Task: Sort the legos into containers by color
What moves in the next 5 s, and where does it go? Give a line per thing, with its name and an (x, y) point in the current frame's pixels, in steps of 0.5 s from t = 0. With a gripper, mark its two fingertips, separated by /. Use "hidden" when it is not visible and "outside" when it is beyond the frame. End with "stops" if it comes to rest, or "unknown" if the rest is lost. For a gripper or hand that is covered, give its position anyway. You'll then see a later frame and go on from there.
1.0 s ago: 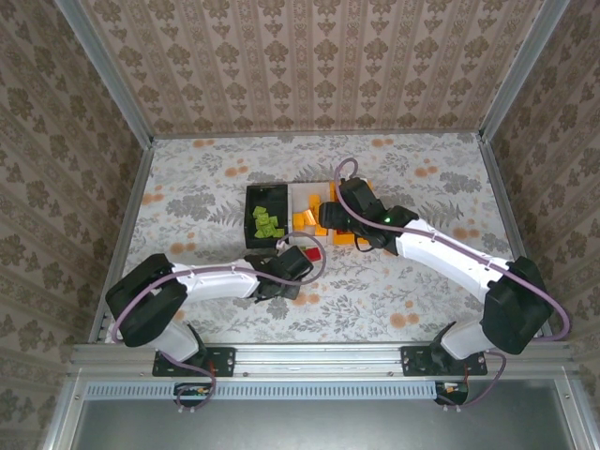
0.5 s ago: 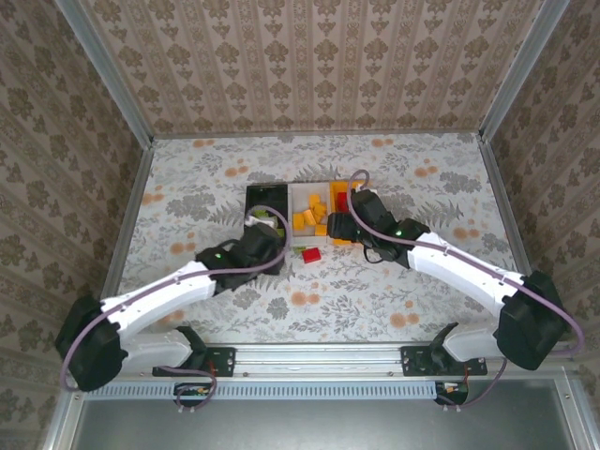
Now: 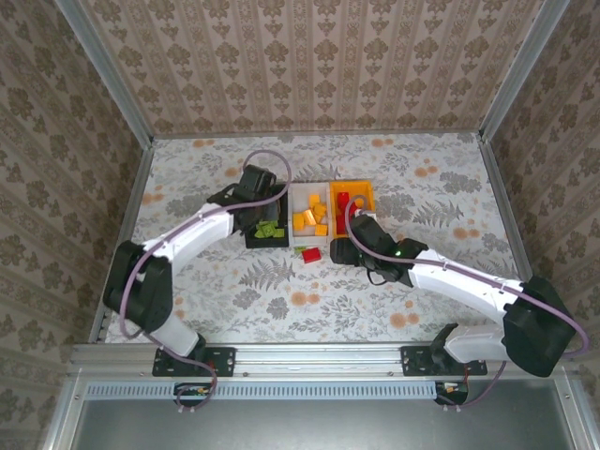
red lego brick: (311, 255) (311, 255) hidden hidden hidden hidden hidden hidden (352, 214) stops
robot's left gripper: (261, 207)/(272, 207) (261, 199)/(288, 197) (244, 241)/(275, 239) (229, 263)/(260, 257) (229, 268)/(260, 262) (229, 271)/(259, 265) (229, 271)/(259, 265) (227, 271)/(257, 265) (226, 273)/(256, 267) stops
robot's right gripper: (336, 247)/(360, 247) (325, 262)/(349, 259) (304, 260)/(328, 255) (303, 258)/(322, 254) (318, 271)/(332, 267) (341, 214)/(355, 214) (329, 201)/(354, 202) (294, 261)/(324, 254) (293, 257)/(319, 253) (294, 248)/(309, 246) (309, 263)/(319, 261)

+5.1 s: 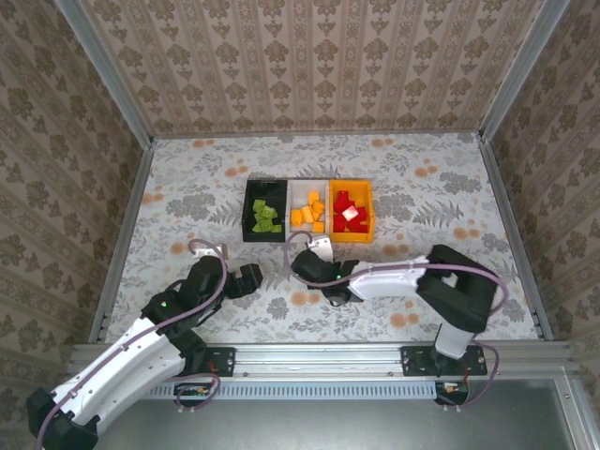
robot's left gripper: (226, 277)/(255, 270) (224, 280)/(254, 273) (222, 281)/(252, 273) (218, 268)/(248, 260) (214, 236)/(249, 234) (163, 223)/(197, 216) (175, 218)/(208, 215) stops
robot's right gripper: (312, 267)/(322, 264) (268, 220)/(278, 218) (267, 201)/(277, 200) (260, 200)/(287, 197) (312, 205)/(348, 203) (357, 218)/(393, 221) (377, 217)/(412, 224) (405, 215)/(441, 222) (422, 206)/(456, 214) (406, 207)/(439, 210) (406, 206)/(438, 209)

